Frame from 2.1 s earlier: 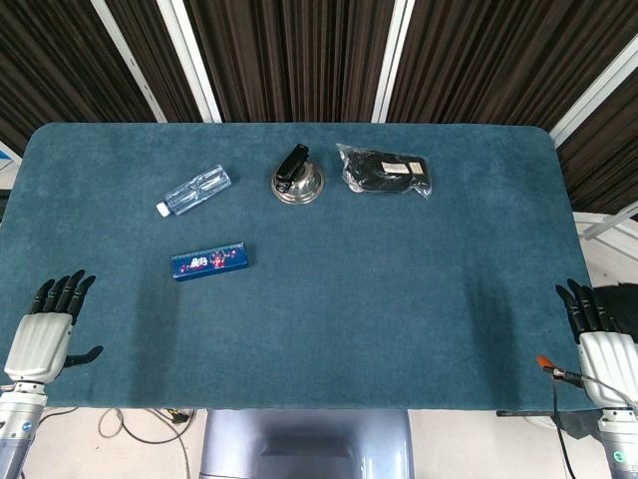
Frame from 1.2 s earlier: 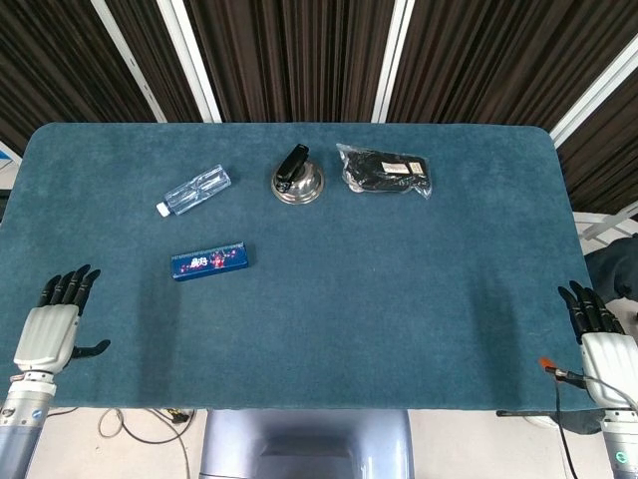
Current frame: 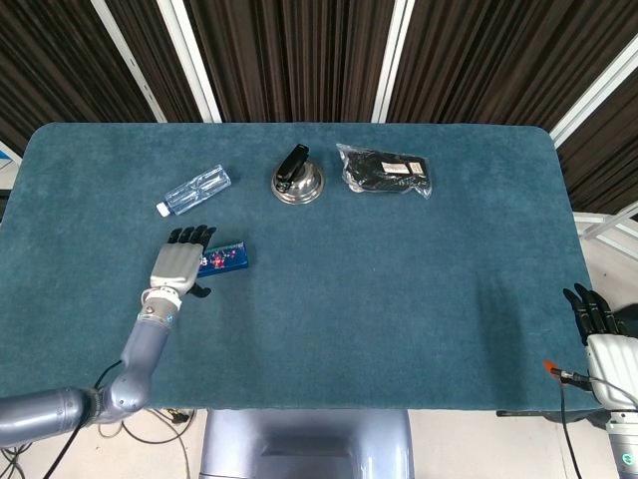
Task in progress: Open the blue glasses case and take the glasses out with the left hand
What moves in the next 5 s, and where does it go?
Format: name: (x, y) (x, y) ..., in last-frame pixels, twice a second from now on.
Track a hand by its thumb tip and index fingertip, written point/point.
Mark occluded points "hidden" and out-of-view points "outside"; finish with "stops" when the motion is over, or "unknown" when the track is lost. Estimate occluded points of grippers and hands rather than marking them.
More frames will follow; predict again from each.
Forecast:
blue glasses case: (209, 261) (209, 261) (209, 264) (201, 271) stops
left hand: (209, 290)/(215, 228) (226, 295)/(233, 236) (229, 303)/(237, 243) (214, 306)/(222, 247) (209, 303)/(217, 242) (207, 286)/(216, 236) (204, 286)/(212, 238) stops

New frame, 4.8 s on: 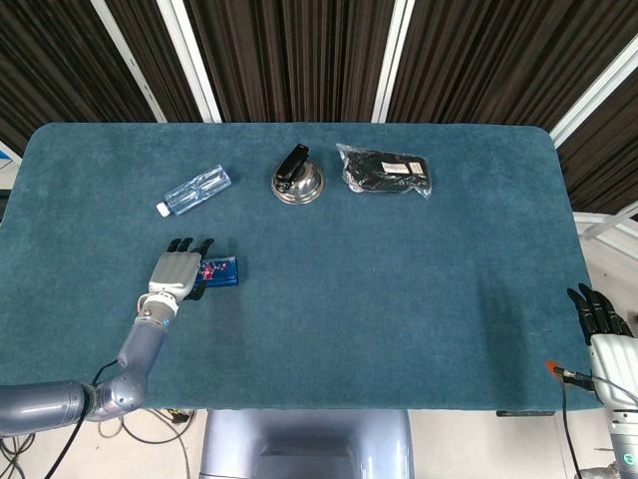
blue glasses case: (200, 274) (200, 272) (200, 270) (200, 265) (200, 262) (200, 260) (200, 259) (200, 260) (198, 263) (193, 278) (205, 296)
wire-frame glasses: hidden hidden hidden (203, 273) (203, 273) (203, 273) (203, 273) (204, 274) (205, 276) (208, 285) (219, 294)
left hand: (204, 282)/(213, 239) (202, 278)/(211, 237) (200, 269)/(210, 234) (198, 259)/(207, 224) (193, 256)/(199, 215) (178, 268)/(181, 214) (158, 290)/(172, 240) (154, 310)/(173, 265) (160, 320)/(178, 281) (169, 337)/(189, 301) (199, 342)/(221, 309)

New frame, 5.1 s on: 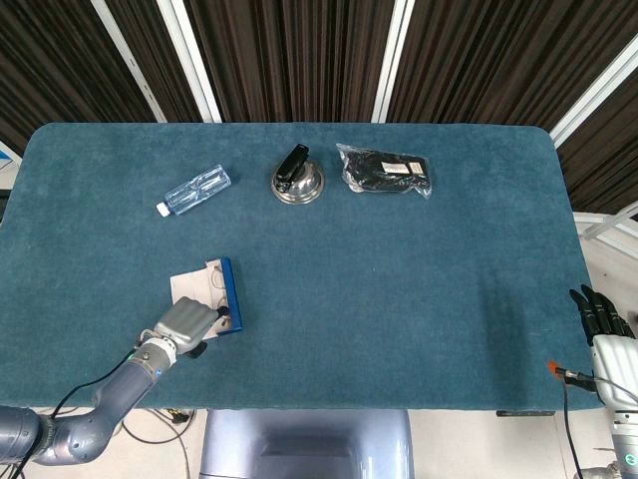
blue glasses case: (207, 299) (212, 306) (212, 306) (212, 307) (212, 309) (211, 313) (211, 318) stops
wire-frame glasses: (221, 295) (226, 297) (226, 297) (225, 297) (221, 297) (216, 297) (213, 299) (210, 302) stops
left hand: (205, 343)/(227, 310) (215, 329)/(234, 293) (215, 305)/(234, 263) (215, 296)/(234, 254) (200, 299)/(216, 259) (184, 305)/(200, 266) (173, 313)/(189, 275) (167, 322)/(184, 284) (163, 321)/(178, 269) (186, 303)/(198, 252) (203, 298)/(212, 257)

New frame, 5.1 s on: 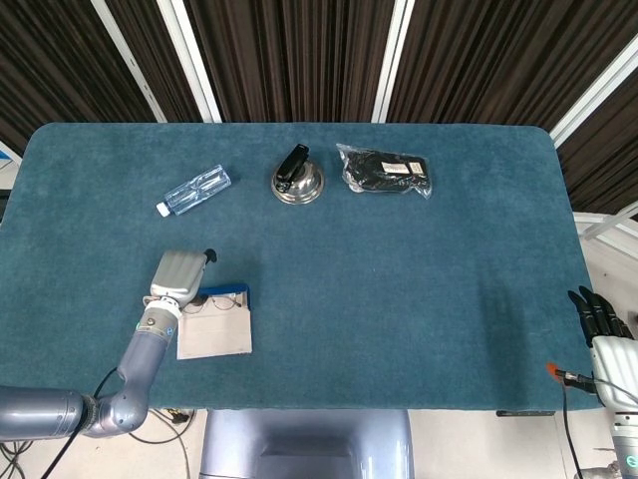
blue glasses case: (212, 321) (212, 321) (212, 321) (212, 321) (212, 322) (212, 322) (212, 323) (211, 325) (209, 323) (205, 320) (204, 305)
wire-frame glasses: (209, 303) (209, 303) (209, 303) (209, 303) (209, 304) (209, 304) (209, 305) (209, 307) (208, 305) (206, 301) (204, 286)
left hand: (205, 298)/(214, 258) (205, 299)/(215, 261) (209, 301)/(218, 261) (211, 304)/(219, 266) (210, 300)/(217, 273) (210, 299)/(215, 281) (210, 299)/(214, 282) (211, 301)/(214, 285) (211, 299)/(214, 284) (209, 295)/(213, 281) (206, 281)/(210, 265)

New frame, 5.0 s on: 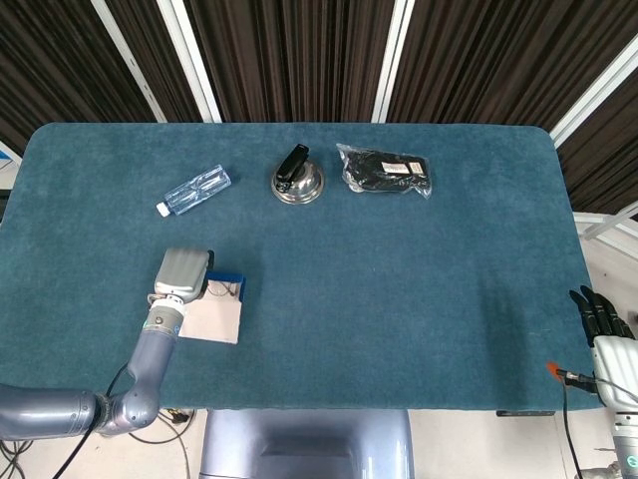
blue glasses case: (204, 305) (197, 293) (189, 290) (186, 292) (184, 289) stops
wire-frame glasses: (204, 286) (198, 275) (194, 276) (190, 303) stops
left hand: (206, 281)/(210, 266) (202, 269)/(208, 251) (197, 269)/(203, 249) (193, 272)/(198, 250) (188, 270)/(194, 245) (183, 272)/(189, 239) (179, 275)/(185, 236) (180, 304)/(185, 272) (173, 309)/(178, 288) (179, 305)/(182, 290) (184, 304)/(187, 291)

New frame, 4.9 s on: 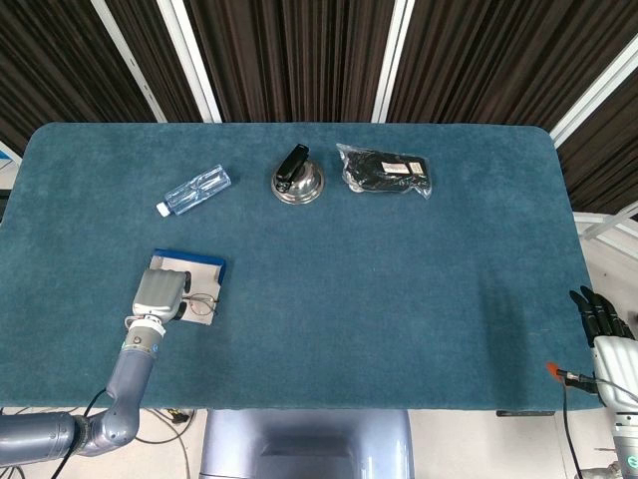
wire-frame glasses: (186, 303) (186, 303) (186, 303) (186, 303) (186, 303) (189, 302) (200, 297) (231, 295) (264, 295) (273, 295) (277, 291)
left hand: (184, 304)/(187, 290) (183, 303)/(185, 292) (184, 303)/(186, 294) (185, 303)/(186, 296) (185, 302)/(186, 296) (188, 300)/(190, 295) (200, 296)/(202, 291) (227, 294)/(230, 288) (260, 293)/(264, 287) (270, 294)/(274, 287) (267, 290)/(270, 266)

